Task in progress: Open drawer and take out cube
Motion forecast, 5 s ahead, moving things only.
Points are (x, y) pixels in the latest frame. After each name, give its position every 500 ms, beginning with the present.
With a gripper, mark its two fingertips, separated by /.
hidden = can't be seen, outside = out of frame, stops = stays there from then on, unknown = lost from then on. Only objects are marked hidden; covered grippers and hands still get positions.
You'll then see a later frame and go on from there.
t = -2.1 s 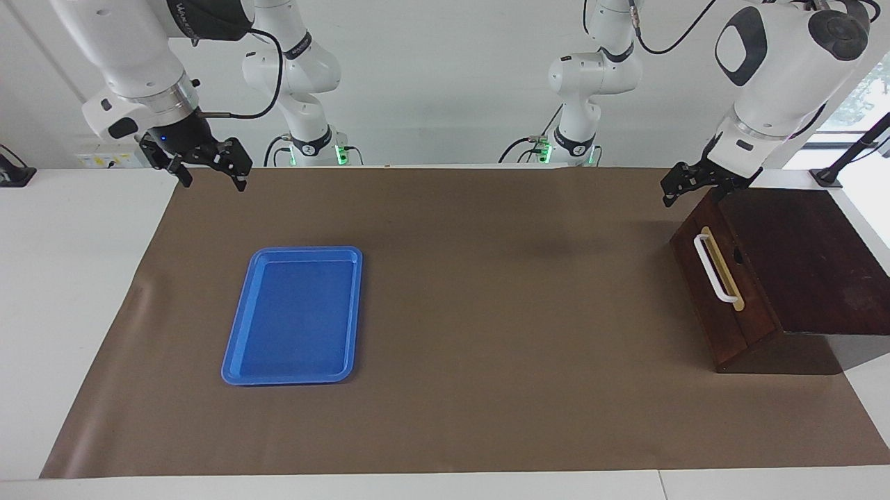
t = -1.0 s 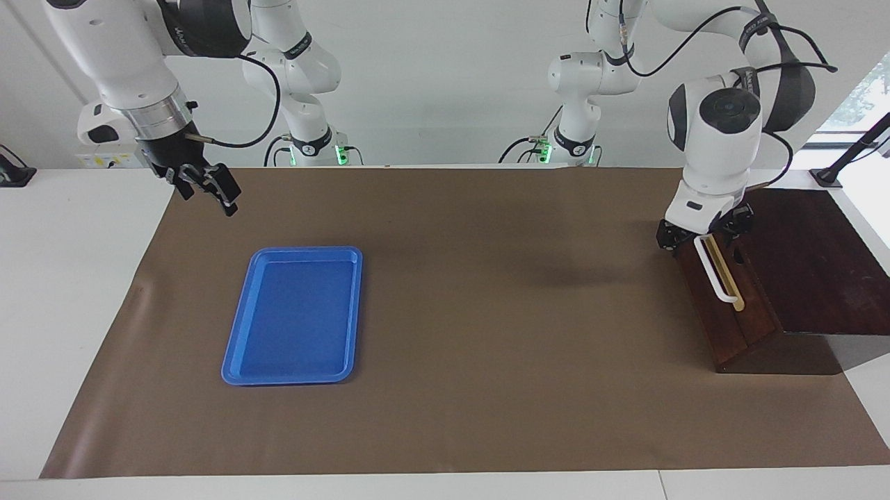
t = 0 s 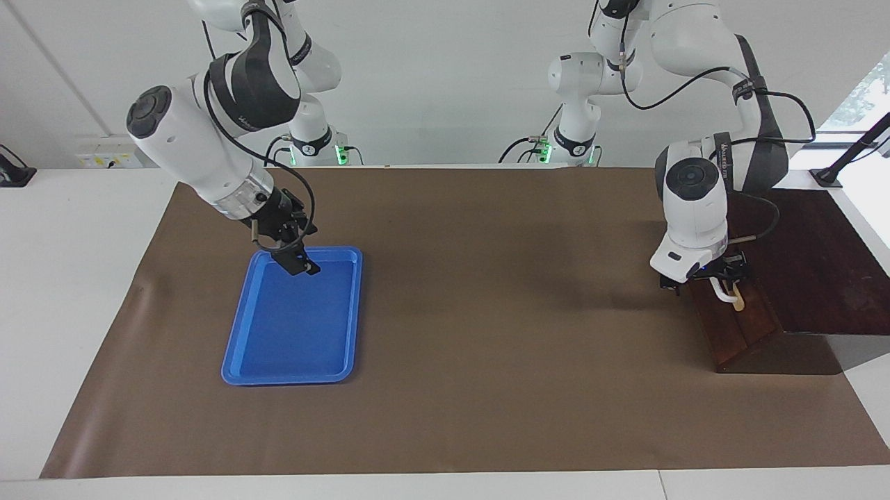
wooden drawer with white handle: (766, 278) (766, 278) (765, 278) (709, 279) (696, 279) stops
robot's left gripper: (685, 295)/(733, 289) (679, 295)/(727, 289) (664, 303)/(708, 293) (608, 307)/(649, 294) (601, 306)/(642, 292) (621, 281)/(659, 260) (709, 279)/(720, 242) (737, 288)/(718, 251) (719, 284)/(696, 249) (711, 287)/(689, 256) (710, 284)/(696, 265)
robot's right gripper: (341, 240)/(336, 279) (375, 246)/(373, 284) (400, 259)/(406, 295) (423, 254)/(435, 286) (401, 261)/(409, 295) (420, 259)/(426, 296) (435, 267)/(444, 304) (448, 264)/(460, 300) stops

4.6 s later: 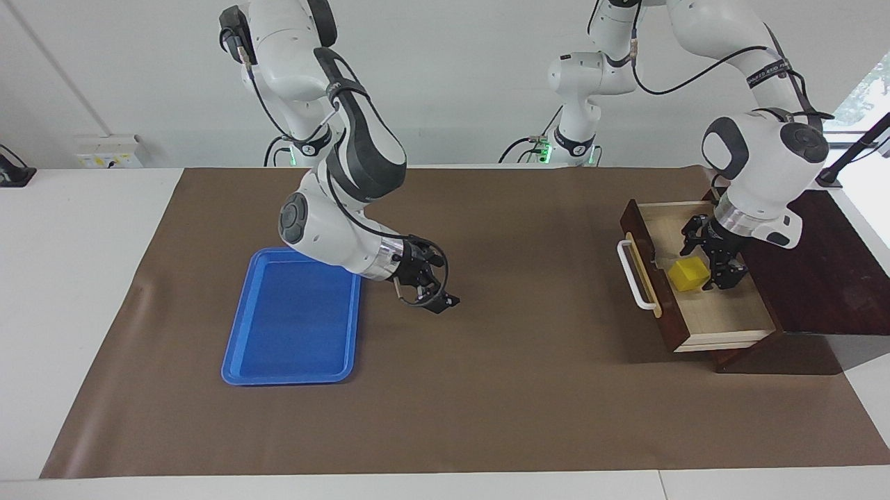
yellow cube: (688, 274) (697, 268) (668, 261) (595, 260) (567, 259) (539, 257) (524, 257) stops
robot's left gripper: (709, 287)/(690, 259) (715, 282)/(701, 262) (691, 273)/(677, 251) (612, 271)/(599, 250) (551, 263)/(541, 242) (543, 270)/(533, 249) stops
robot's right gripper: (444, 266)/(455, 302) (441, 268)/(453, 304) (440, 268)/(452, 304) (440, 268)/(452, 304) (440, 268)/(451, 304) (439, 268)/(451, 304) (455, 259)/(470, 293) (474, 239)/(492, 273) (480, 239)/(498, 274) (484, 241)/(504, 276) (492, 236)/(512, 270)

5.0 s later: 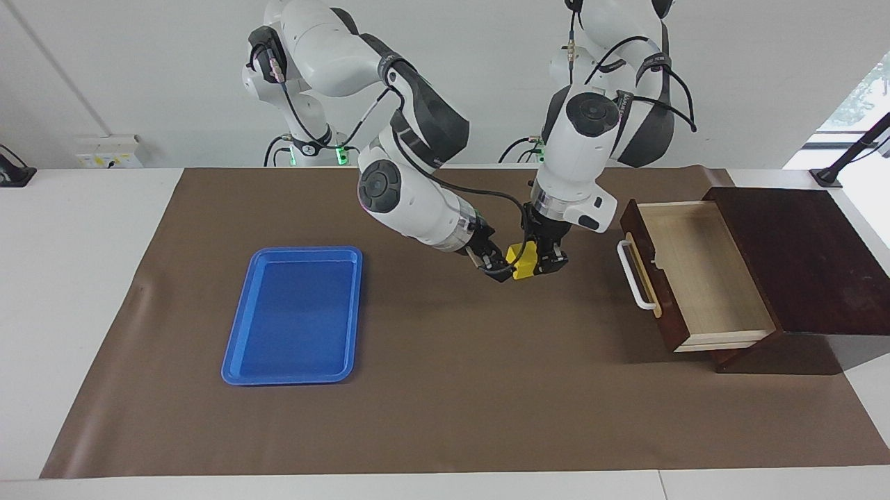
wooden drawer with white handle: (695, 279) (695, 279) (695, 279) (695, 279) (695, 279) (695, 279) (695, 279) (696, 279) (714, 278) (740, 278) (761, 278)
yellow cube: (523, 258) (522, 258) (521, 257) (520, 256) (520, 256) (521, 260) (482, 285) (406, 314) (329, 321) (300, 317) (306, 308)
robot's left gripper: (540, 272)/(530, 252) (538, 272)/(528, 251) (538, 272)/(528, 251) (535, 271)/(525, 250) (535, 271)/(525, 251) (549, 278)/(530, 244) (597, 289)/(574, 254) (641, 295)/(621, 258) (678, 295)/(659, 258) (728, 291)/(711, 254) (746, 287)/(731, 251)
robot's right gripper: (492, 236)/(512, 271) (497, 244)/(516, 280) (507, 239)/(526, 274) (513, 250)/(524, 270) (513, 250)/(524, 271) (511, 255)/(522, 276) (483, 273)/(491, 296) (378, 313)/(377, 339) (298, 324)/(291, 349) (305, 304)/(302, 326) (309, 298)/(308, 319)

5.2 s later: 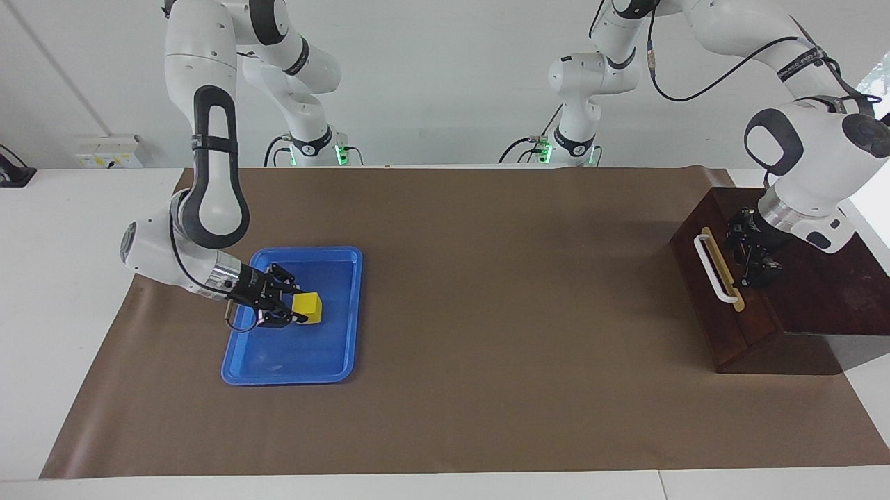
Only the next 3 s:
robot's left gripper: (742, 283)/(731, 247) (719, 238)/(730, 208) (684, 196)/(718, 179) (667, 185)/(707, 176) (655, 175)/(698, 169) (664, 174)/(707, 169) (666, 178)/(710, 174)
robot's right gripper: (307, 299)/(306, 319) (302, 298)/(300, 319) (297, 290)/(294, 321) (277, 237)/(286, 266) (221, 189)/(259, 201) (200, 189)/(248, 190) (199, 190)/(247, 190)

